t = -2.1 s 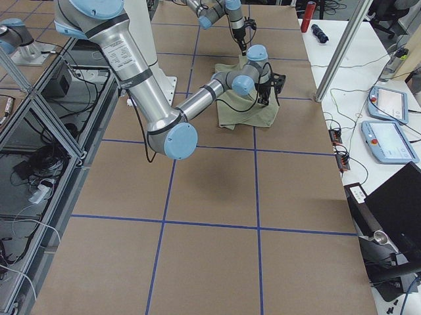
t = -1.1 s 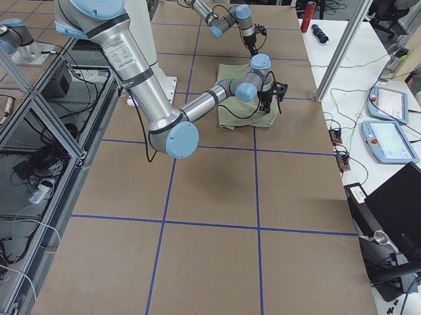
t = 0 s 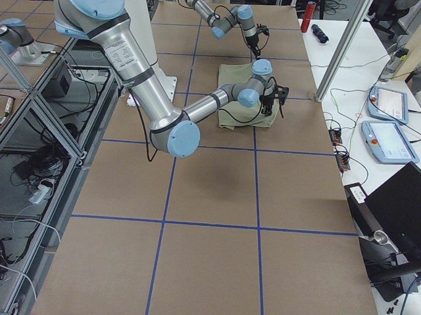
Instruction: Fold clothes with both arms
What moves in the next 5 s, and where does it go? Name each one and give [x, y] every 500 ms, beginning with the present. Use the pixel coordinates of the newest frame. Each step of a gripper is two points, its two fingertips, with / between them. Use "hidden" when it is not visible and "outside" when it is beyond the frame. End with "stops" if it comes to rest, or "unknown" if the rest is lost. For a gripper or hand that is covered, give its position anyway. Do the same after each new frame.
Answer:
olive green shirt: [247, 96] [247, 96] [247, 96] [247, 97] [247, 97] [246, 98] [243, 101] [239, 104] [227, 110] [208, 118] [196, 123]
robot's left gripper: [258, 61]/[258, 61] [258, 60]/[259, 62] [256, 56]/[260, 62] [255, 54]/[260, 60] [255, 54]/[260, 60] [255, 54]/[260, 59] [255, 54]/[260, 60] [255, 54]/[260, 59] [255, 53]/[259, 58] [254, 51]/[258, 56] [250, 54]/[253, 59]
robot's right gripper: [270, 114]/[270, 114] [269, 111]/[267, 115] [263, 106]/[259, 119] [238, 112]/[234, 125] [227, 116]/[223, 130] [224, 119]/[222, 128] [222, 124]/[222, 124] [215, 126]/[215, 127] [184, 130]/[184, 130] [147, 131]/[147, 132] [155, 119]/[152, 131]

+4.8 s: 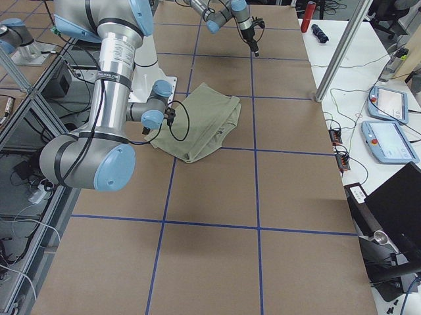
olive green shirt: [196, 123] [196, 123] [196, 123] [196, 123] [196, 123] [197, 122] [199, 121] [205, 117] [217, 108] [229, 104] [242, 100]
robot's left gripper: [253, 52]/[257, 57] [236, 63]/[239, 68] [211, 78]/[217, 82] [201, 82]/[208, 87] [199, 84]/[205, 89] [201, 87]/[202, 88] [204, 86]/[204, 87] [217, 82]/[218, 82] [236, 75]/[236, 75] [256, 68]/[256, 68] [275, 73]/[275, 73]
robot's right gripper: [147, 125]/[144, 133] [178, 108]/[173, 122] [200, 97]/[196, 113] [203, 96]/[198, 112] [203, 96]/[198, 112] [203, 97]/[199, 113] [204, 98]/[199, 114] [205, 99]/[200, 115] [207, 98]/[202, 114] [208, 94]/[203, 110] [209, 93]/[204, 109]

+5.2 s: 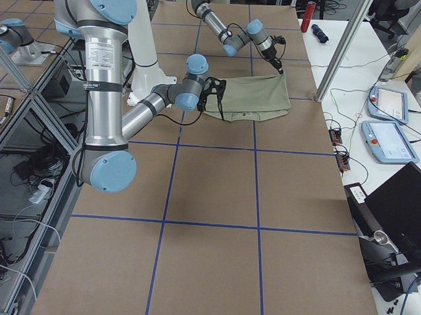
robot's left gripper: [281, 74]/[281, 74] [286, 73]/[288, 76] [284, 67]/[288, 71] [272, 62]/[275, 66] [262, 50]/[263, 54] [256, 47]/[257, 50] stops
robot's right gripper: [209, 93]/[204, 109] [209, 94]/[205, 110] [211, 98]/[206, 113] [218, 98]/[215, 113] [225, 94]/[225, 106] [218, 95]/[220, 105] [213, 99]/[216, 108] [210, 102]/[213, 110] [209, 103]/[213, 111] [210, 107]/[213, 115] [210, 116]/[213, 125]

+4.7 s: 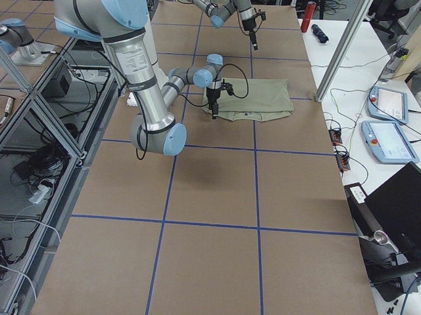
robot's right gripper: [210, 110]/[214, 119] [211, 114]/[215, 124] [220, 101]/[224, 111] [222, 102]/[226, 111] [219, 104]/[222, 110] [220, 106]/[221, 108] [220, 106]/[220, 107] [220, 109]/[220, 109] [220, 113]/[220, 113] [219, 118]/[219, 118] [222, 109]/[225, 116]

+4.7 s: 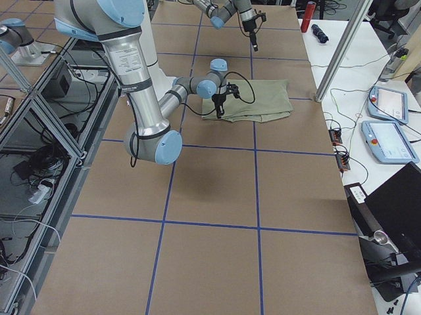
robot's right gripper: [219, 117]/[219, 118] [226, 104]/[229, 114] [242, 101]/[246, 111] [251, 106]/[255, 115] [252, 108]/[256, 117] [255, 111]/[259, 121] [257, 114]/[261, 124] [259, 118]/[264, 129] [262, 106]/[267, 116] [254, 105]/[259, 115] [253, 108]/[258, 118]

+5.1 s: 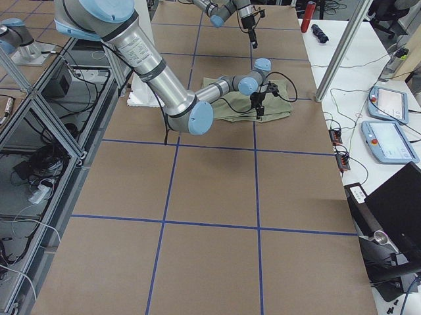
robot's right gripper: [253, 109]/[258, 119] [256, 112]/[261, 123] [261, 120]/[267, 130] [267, 110]/[273, 120] [265, 105]/[271, 115] [265, 108]/[269, 113] [269, 110]/[270, 113] [270, 110]/[270, 111] [275, 111]/[275, 111] [279, 119]/[279, 119] [278, 112]/[284, 120]

